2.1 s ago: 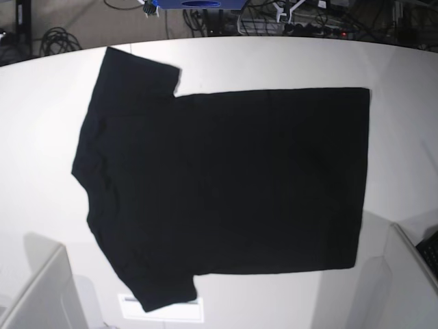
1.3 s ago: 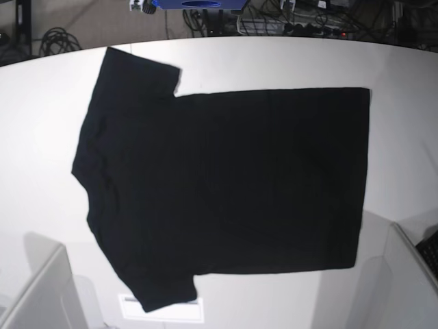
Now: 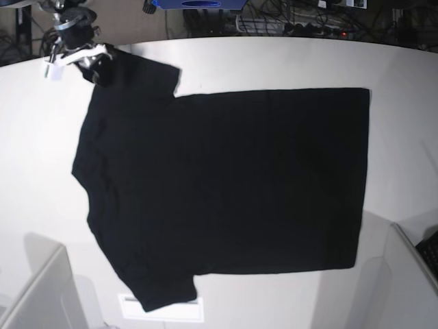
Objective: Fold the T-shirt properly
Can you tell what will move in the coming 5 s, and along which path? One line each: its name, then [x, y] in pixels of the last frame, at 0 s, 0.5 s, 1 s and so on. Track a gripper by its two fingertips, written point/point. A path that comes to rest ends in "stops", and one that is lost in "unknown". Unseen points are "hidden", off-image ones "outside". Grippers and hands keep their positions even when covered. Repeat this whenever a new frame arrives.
black T-shirt: [214, 180] [214, 180] [214, 180] [214, 180] [214, 180] [214, 180] [214, 180] [218, 157] [220, 160] [223, 172] [224, 185]
robot's left gripper: [332, 3]/[332, 3] [336, 23]/[317, 21] [349, 41]/[331, 42] [383, 58]/[371, 65] [383, 75]/[370, 83] [375, 95]/[362, 104] [358, 101]/[357, 102] [362, 73]/[361, 73] [373, 88]/[372, 89] [372, 116]/[372, 116] [375, 138]/[375, 138]
robot's right gripper: [101, 89]/[92, 85] [88, 96]/[79, 84] [104, 95]/[95, 84] [102, 87]/[100, 85] [102, 88]/[102, 87] [102, 88]/[102, 87] [102, 88]/[102, 87] [104, 71]/[103, 71] [105, 99]/[105, 99] [107, 152]/[106, 152] [106, 184]/[105, 183]

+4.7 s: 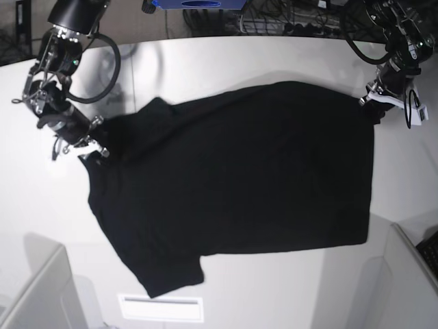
black T-shirt: [223, 177] [224, 190] [224, 192] [224, 193] [224, 193] [222, 193] [222, 193] [222, 193] [223, 191] [223, 184] [232, 176]
robot's left gripper: [371, 120]/[371, 120] [376, 138]/[375, 138] [368, 151]/[368, 151] [370, 161]/[370, 162] [380, 156]/[366, 170] [402, 104]/[388, 121] [394, 100]/[380, 117] [385, 124]/[372, 142] [364, 135]/[361, 138] [369, 129]/[367, 129] [384, 104]/[383, 105]
robot's right gripper: [108, 168]/[108, 167] [106, 187]/[106, 186] [103, 197]/[103, 196] [105, 193]/[105, 193] [103, 198]/[93, 186] [80, 144]/[75, 129] [80, 149]/[78, 133] [82, 153]/[79, 137] [82, 157]/[80, 141] [71, 148]/[70, 146] [77, 129]/[77, 128]

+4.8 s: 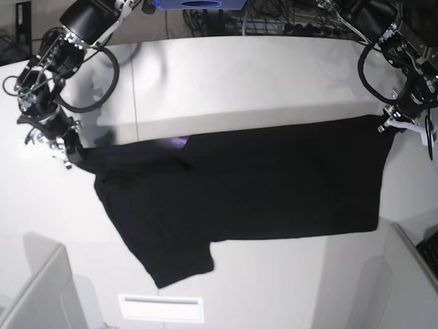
black T-shirt: [232, 191] [232, 153] [231, 128] [231, 123] stops
robot's left gripper: [387, 133]/[386, 133] [388, 94]/[386, 94] [387, 74]/[386, 75] [390, 74]/[388, 74] [414, 70]/[396, 80] [427, 95]/[426, 96] [427, 92]/[427, 92] [427, 88]/[427, 88] [427, 88]/[427, 88] [427, 91]/[427, 91] [435, 137]/[414, 145]
robot's right gripper: [72, 162]/[72, 161] [79, 98]/[79, 97] [78, 77]/[78, 76] [79, 73]/[79, 71] [67, 77]/[61, 65] [85, 165]/[76, 156] [114, 223]/[101, 213] [140, 215]/[124, 207] [133, 211]/[131, 210] [131, 209]/[131, 209] [133, 206]/[132, 206]

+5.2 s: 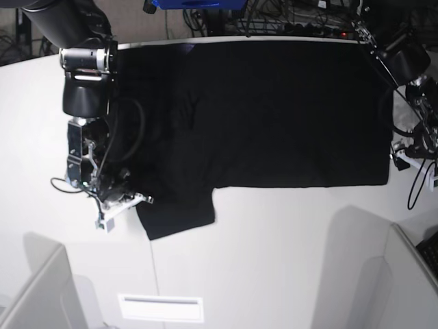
black T-shirt: [231, 122] [231, 122] [231, 122] [232, 122] [233, 123] [233, 123] [234, 122] [237, 112] [241, 97] [242, 92] [243, 89]
robot's left gripper: [419, 158]/[397, 164] [400, 175]/[378, 180] [402, 180]/[380, 185] [398, 178]/[376, 184] [387, 182]/[386, 182] [387, 179]/[386, 179] [391, 169]/[390, 169] [396, 151]/[395, 151] [404, 130]/[403, 130] [404, 122]/[403, 122] [404, 116]/[403, 116]
robot's right gripper: [134, 206]/[133, 206] [132, 206]/[132, 206] [132, 206]/[132, 206] [132, 206]/[132, 206] [133, 206]/[132, 206] [131, 212]/[131, 212] [128, 208]/[127, 208] [121, 195]/[121, 195] [113, 156]/[113, 156] [112, 120]/[112, 120] [107, 99]/[106, 99]

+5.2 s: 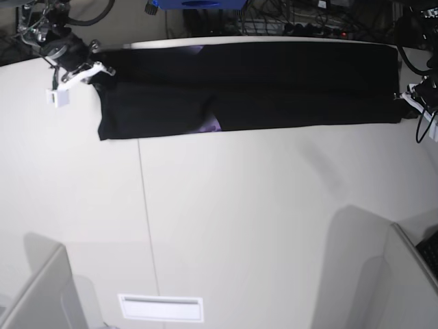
black T-shirt: [244, 87] [244, 85] [244, 85] [244, 86] [244, 90] [242, 102] [242, 104] [242, 104] [249, 104] [255, 103] [240, 103]
robot's left gripper: [406, 117]/[405, 117] [400, 99]/[400, 99] [397, 104]/[395, 103] [409, 102]/[401, 102] [380, 96]/[379, 96] [396, 124]/[396, 124] [414, 107]/[406, 108] [408, 107]/[386, 114] [389, 114]/[380, 116] [402, 120]/[399, 120] [332, 105]/[330, 104]
robot's right gripper: [106, 93]/[106, 93] [116, 89]/[115, 89] [118, 90]/[111, 87] [122, 114]/[114, 113] [112, 132]/[112, 131] [102, 148]/[102, 147] [110, 154]/[110, 154] [114, 150]/[113, 150] [114, 145]/[114, 145] [157, 138]/[156, 138] [158, 143]/[158, 143]

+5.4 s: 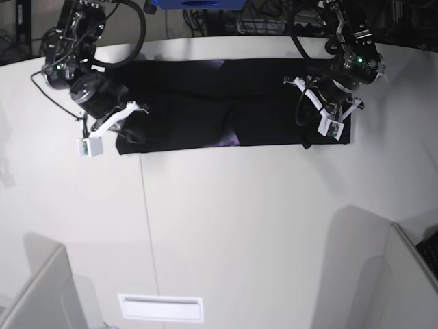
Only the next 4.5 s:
black T-shirt: [229, 104] [227, 104] [226, 104] [226, 104] [226, 104] [226, 104] [226, 104] [226, 104] [227, 104] [216, 112]
robot's left gripper: [303, 116]/[300, 115] [293, 117]/[290, 116] [285, 116]/[282, 114] [285, 117]/[282, 116] [284, 117]/[281, 116] [246, 120]/[228, 107] [377, 107]/[377, 107] [392, 80]/[391, 80] [360, 95]/[360, 95] [315, 107]/[315, 107]
robot's right gripper: [138, 145]/[138, 145] [137, 145]/[137, 145] [138, 145]/[137, 145] [138, 145]/[137, 145] [138, 145]/[137, 145] [130, 146]/[130, 146] [109, 131]/[91, 124] [130, 121]/[114, 114] [147, 114]/[130, 110] [136, 115]/[134, 115]

